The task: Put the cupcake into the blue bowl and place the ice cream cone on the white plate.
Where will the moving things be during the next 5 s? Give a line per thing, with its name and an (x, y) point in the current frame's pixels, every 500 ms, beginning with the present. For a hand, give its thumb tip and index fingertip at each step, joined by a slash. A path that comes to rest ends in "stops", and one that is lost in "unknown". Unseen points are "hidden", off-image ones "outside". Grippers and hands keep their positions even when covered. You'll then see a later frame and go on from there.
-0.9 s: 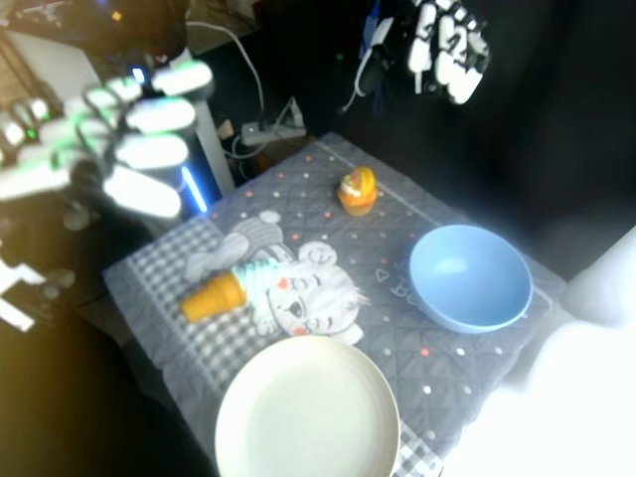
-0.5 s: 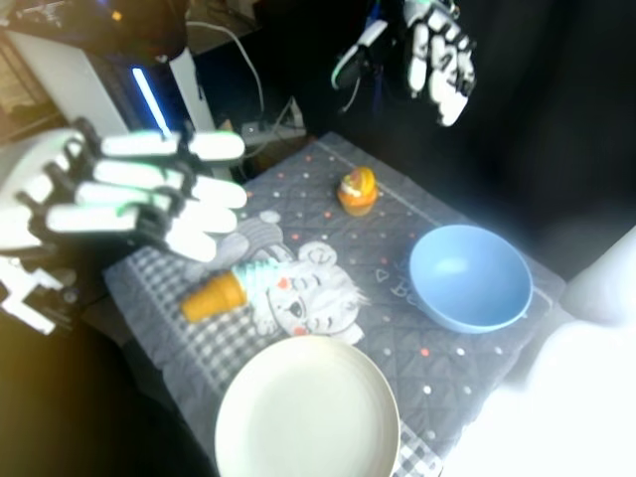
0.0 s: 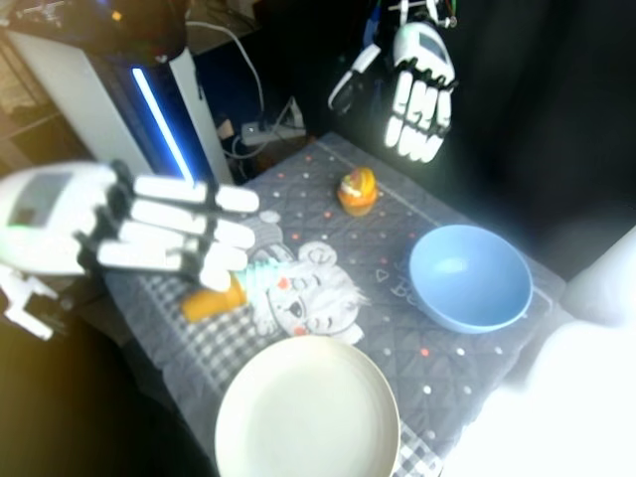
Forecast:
orange cupcake: (358, 191) (358, 191) (358, 191) (358, 191) (358, 191) (358, 191) (358, 191) (362, 189) (377, 174) (392, 160) (435, 171)
mint ice cream cone: (235, 289) (235, 289) (235, 289) (235, 289) (235, 289) (235, 289) (235, 287) (237, 282) (246, 272) (255, 262) (263, 307)
left robot hand: (197, 216)/(257, 202) (204, 238)/(267, 233) (211, 257)/(275, 258) (214, 262)/(276, 258) (218, 267)/(277, 258) (223, 271)/(277, 262) (227, 277)/(279, 275) (237, 278)/(270, 275) (243, 263)/(281, 255) (249, 248)/(292, 234) (262, 292)/(313, 278)
right robot hand: (332, 107)/(390, 145) (331, 123)/(375, 174) (329, 136)/(362, 198) (327, 141)/(355, 204) (325, 146)/(347, 210) (325, 154)/(341, 217) (328, 164)/(343, 224) (341, 177)/(348, 204) (353, 165)/(360, 187) (364, 153)/(372, 171) (402, 174)/(419, 188)

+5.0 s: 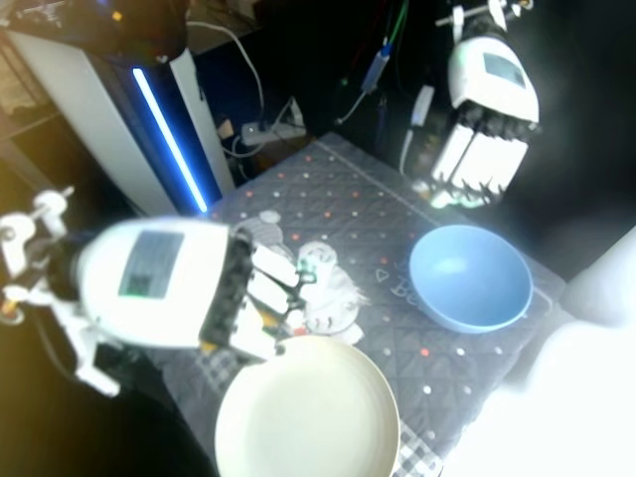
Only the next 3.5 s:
orange cupcake: (435, 171) (466, 198) (475, 215) (475, 235) (474, 254) (473, 270) (470, 280) (468, 286)
mint ice cream cone: (263, 307) (275, 351) (293, 380) (314, 402) (335, 424) (347, 440) (344, 448) (343, 452)
left robot hand: (262, 292)/(313, 278) (274, 336)/(324, 333) (286, 363)/(334, 369) (289, 363)/(355, 369) (292, 364)/(376, 370) (290, 354)/(387, 357) (283, 329)/(382, 322) (278, 313)/(379, 301)
right robot hand: (402, 174)/(419, 188) (424, 205)/(450, 225) (431, 226)/(459, 245) (432, 234)/(466, 268) (432, 242)/(472, 291) (431, 239)/(479, 295) (429, 218)/(485, 271) (428, 205)/(489, 256)

